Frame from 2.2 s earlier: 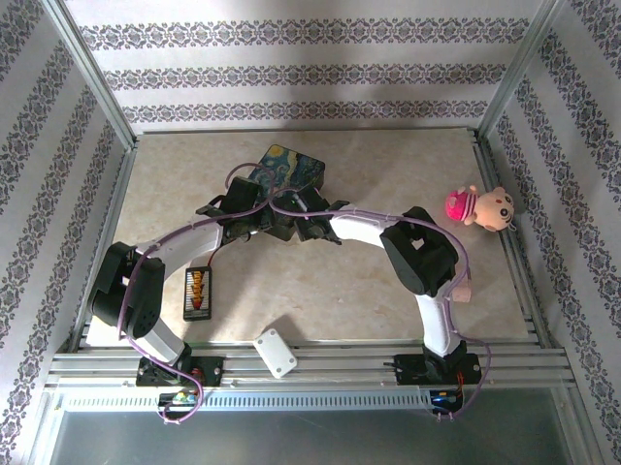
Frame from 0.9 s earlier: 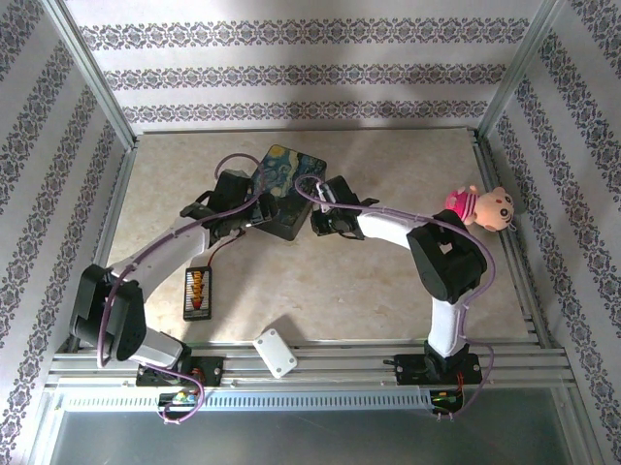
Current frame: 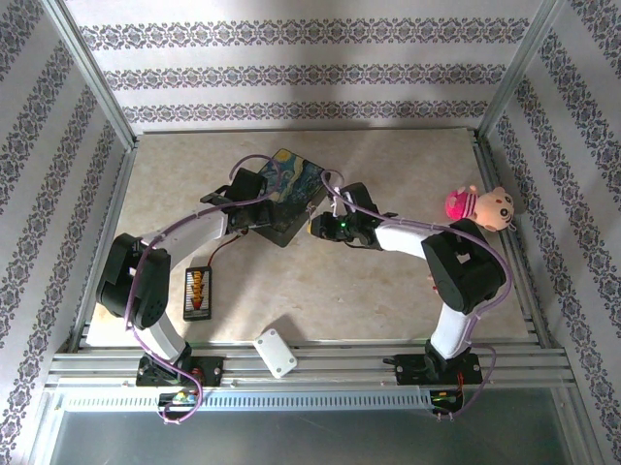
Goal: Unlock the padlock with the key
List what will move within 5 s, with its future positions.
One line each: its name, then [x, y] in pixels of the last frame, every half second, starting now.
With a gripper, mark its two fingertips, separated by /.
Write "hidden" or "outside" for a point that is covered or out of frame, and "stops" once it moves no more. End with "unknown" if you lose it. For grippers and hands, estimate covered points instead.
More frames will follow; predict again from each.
brass padlock with key: [310, 223] [313, 216] [317, 210] [320, 202] [329, 194] [347, 202] [342, 223] [328, 242] stops
robot's left gripper: [248, 219]/[268, 215] [253, 216]/[266, 214] [257, 215]/[267, 213] [259, 215]/[267, 213] [259, 215]/[266, 213] [236, 223]/[246, 220] [222, 211]/[249, 200] [214, 221]/[243, 206] [227, 229]/[252, 212] [245, 230]/[266, 215] [256, 212]/[271, 201]
robot's right gripper: [312, 228]/[315, 229] [313, 221]/[315, 223] [317, 214]/[319, 217] [320, 206]/[321, 208] [329, 194]/[330, 197] [341, 207]/[343, 209] [352, 237]/[355, 238] [347, 238]/[347, 238] [335, 173]/[351, 175] [315, 151]/[332, 152] [320, 167]/[333, 168]

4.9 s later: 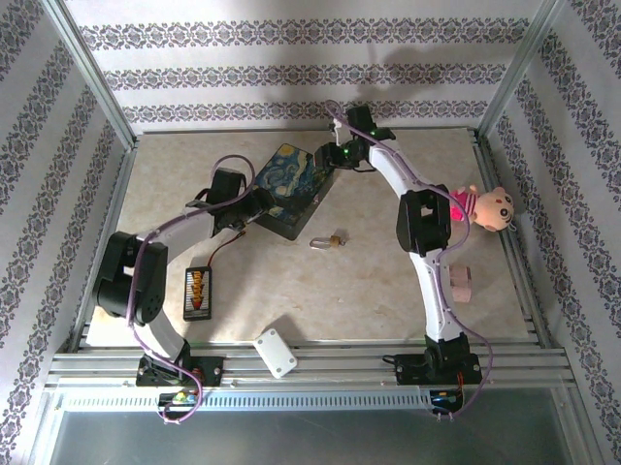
Starry Night painted box: [292, 191] [306, 189] stops
robot's left gripper: [253, 216]/[271, 203] [262, 197]/[277, 188] [264, 186]/[279, 177] [256, 179]/[278, 163] [212, 200]/[240, 186] [172, 231]/[206, 221] [174, 226]/[208, 222] [179, 219]/[213, 219] [185, 213]/[217, 213] stops
robot's right gripper: [317, 163]/[330, 164] [337, 183]/[350, 186] [336, 186]/[352, 191] [349, 182]/[366, 187] [383, 201]/[416, 207] [415, 225]/[451, 233] [414, 231]/[451, 236] [414, 224]/[450, 228] [411, 220]/[446, 223] [401, 217]/[434, 218] [403, 208]/[435, 209]

